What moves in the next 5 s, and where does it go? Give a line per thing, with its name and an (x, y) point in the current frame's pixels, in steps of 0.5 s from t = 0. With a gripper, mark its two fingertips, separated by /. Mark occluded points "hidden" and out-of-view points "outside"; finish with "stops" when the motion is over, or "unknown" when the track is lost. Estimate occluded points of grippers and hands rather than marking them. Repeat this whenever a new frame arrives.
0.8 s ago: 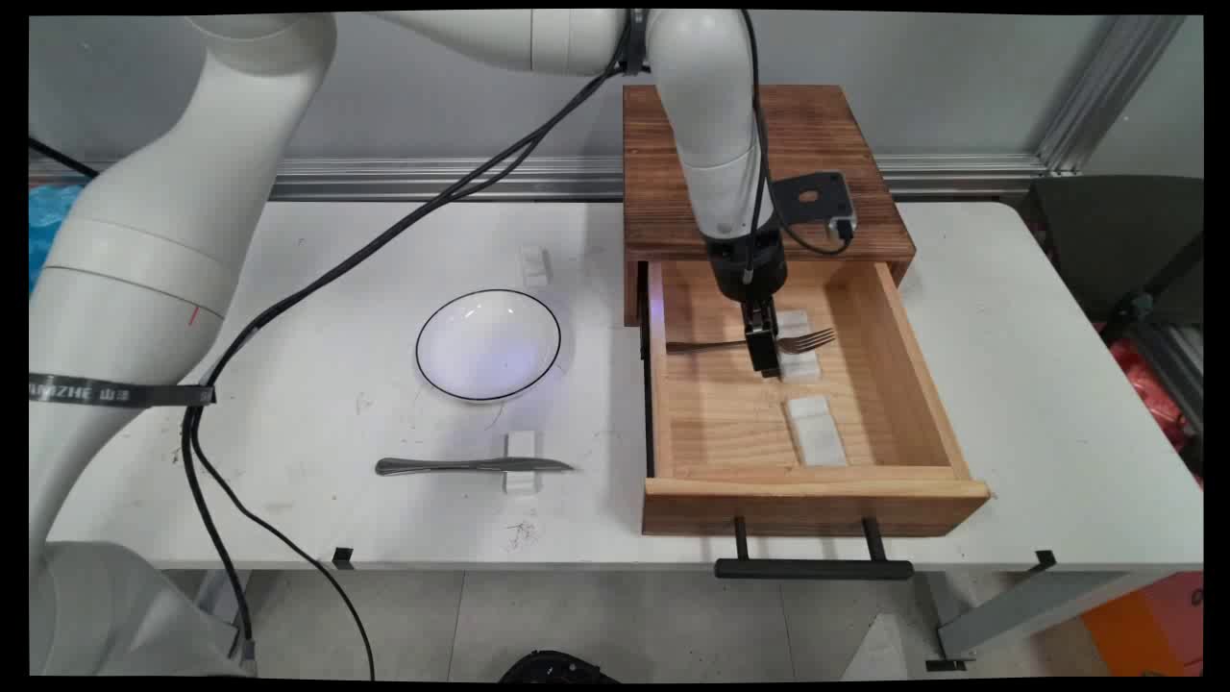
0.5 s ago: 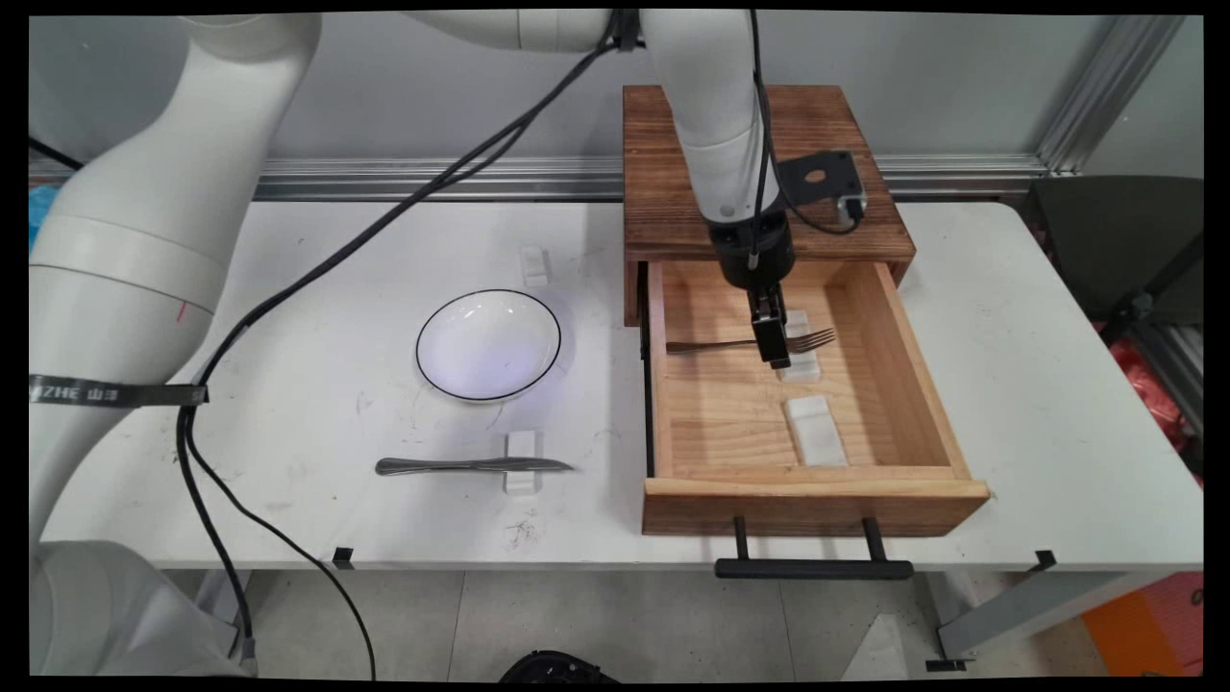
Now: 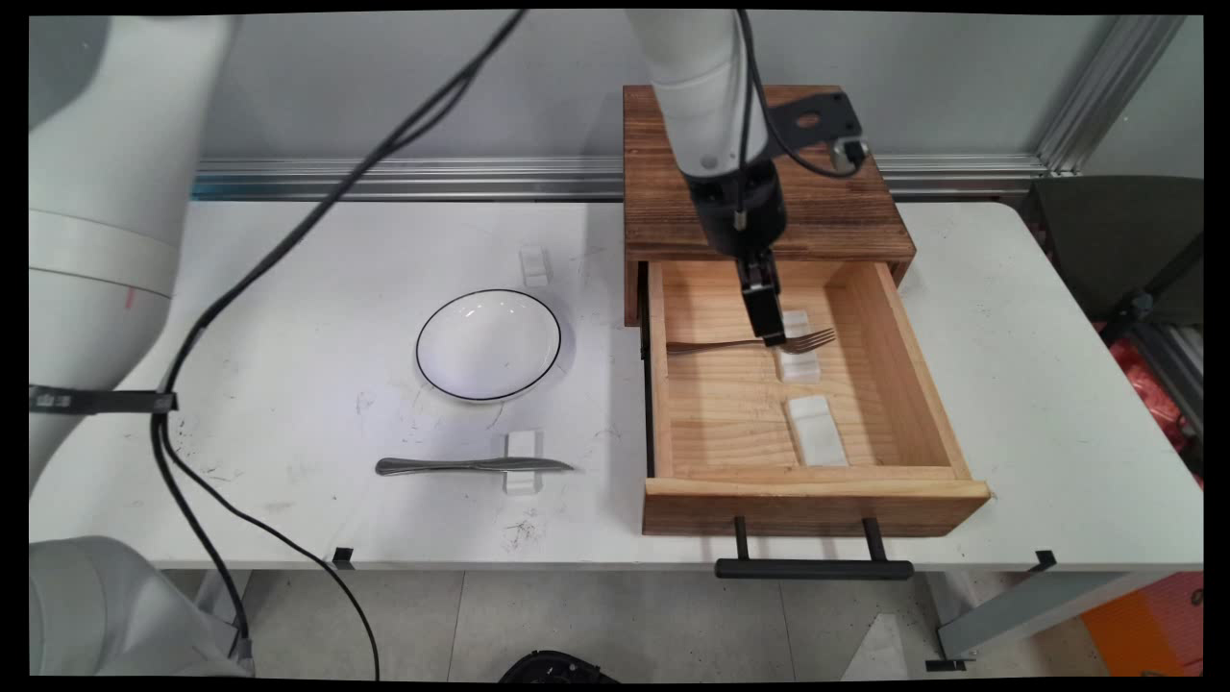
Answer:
robot gripper: (775, 342)/(763, 290) (701, 328)/(694, 266) (608, 327)/(607, 256) (518, 332)/(523, 255) (480, 364)/(488, 286) (448, 403)/(459, 325) (429, 445)/(443, 367) (435, 469)/(447, 392) (439, 486)/(451, 412) (440, 493)/(454, 423) (450, 481)/(457, 450)

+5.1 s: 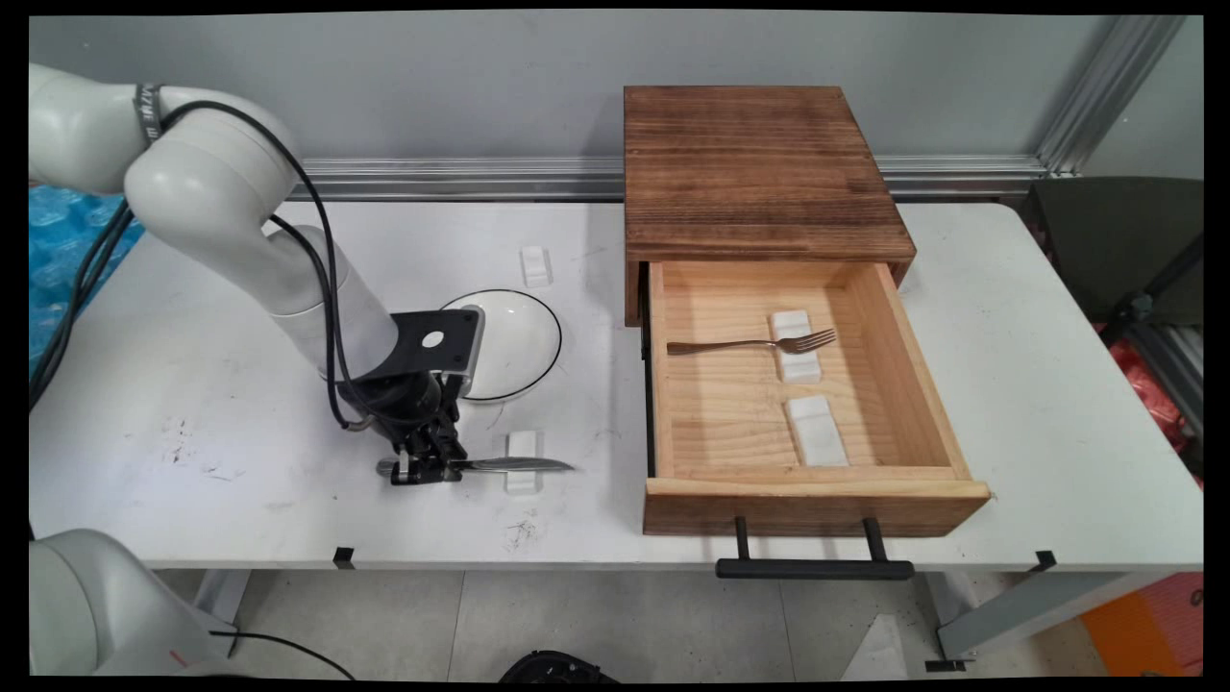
silver table knife: (475, 465) (473, 467) (468, 452) (458, 411) (502, 359) (583, 313) (681, 294) (762, 304) (795, 350) (801, 382) (796, 398)
robot gripper: (454, 475)/(457, 459) (454, 477)/(457, 461) (446, 460)/(450, 447) (435, 421)/(438, 405) (476, 371)/(478, 355) (555, 329)/(555, 311) (653, 311)/(652, 292) (735, 319)/(732, 302) (768, 363)/(764, 346) (773, 393)/(771, 378) (771, 408)/(769, 392)

